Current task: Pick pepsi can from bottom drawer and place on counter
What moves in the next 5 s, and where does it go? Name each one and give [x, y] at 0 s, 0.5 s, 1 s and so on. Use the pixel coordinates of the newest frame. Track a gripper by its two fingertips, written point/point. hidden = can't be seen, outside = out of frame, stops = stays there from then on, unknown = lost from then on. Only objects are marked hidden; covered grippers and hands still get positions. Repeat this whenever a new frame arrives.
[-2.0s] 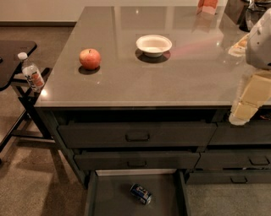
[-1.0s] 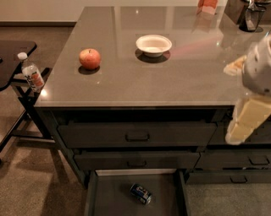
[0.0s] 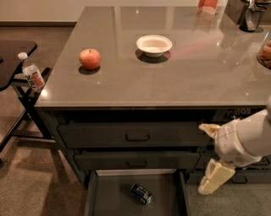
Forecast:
robot gripper: [200, 127]/[202, 192] [194, 133]/[195, 196] [187, 140]/[187, 200] [182, 146]/[181, 203] [180, 152]/[175, 205] [178, 156]/[171, 206] [179, 158]/[171, 206] [174, 161]/[167, 208] [169, 164]/[163, 209] [166, 167]/[160, 211] [165, 170]/[158, 213]

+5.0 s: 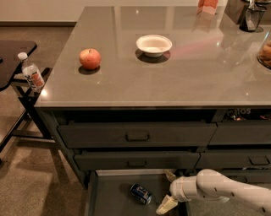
robot gripper: [165, 170]/[158, 213] [160, 175]/[152, 214] [158, 179]/[147, 214] [155, 182]/[144, 214] [153, 184]/[140, 214] [151, 183]/[137, 214] [150, 184]/[134, 214] [148, 185]/[134, 211] [144, 189]/[135, 203] [146, 189]/[138, 202] [148, 188]/[141, 202]

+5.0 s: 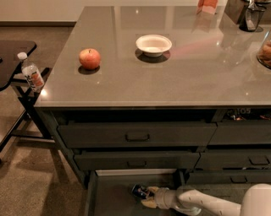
blue Pepsi can: [143, 193] [147, 193] [152, 190] [157, 184] [163, 174] [167, 168] [166, 169] [172, 161] [182, 149] [186, 135] [188, 131]
robot gripper: [148, 188]/[141, 202] [151, 187]/[146, 202] [156, 183]/[152, 200] [162, 177]/[157, 194] [167, 167]/[162, 185] [171, 161]/[165, 179] [170, 161]/[164, 180] [178, 153]/[171, 173] [186, 140]/[180, 162] [190, 126]/[184, 149] [192, 121]/[185, 145]

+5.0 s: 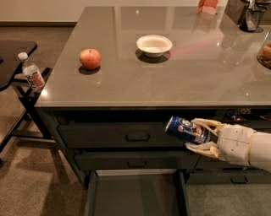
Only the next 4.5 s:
blue Pepsi can: [188, 131] [188, 110] [185, 84] [176, 63] [163, 49] [156, 53] [153, 59] [154, 62] [154, 63] [153, 65]
robot gripper: [192, 121]/[185, 145] [192, 98]/[187, 125] [188, 69]/[187, 100] [180, 48]/[178, 79] [168, 36]/[164, 65] [161, 41]/[157, 67] [158, 48]/[154, 71] [158, 51]/[154, 73] [158, 53]/[154, 75] [158, 54]/[153, 77]

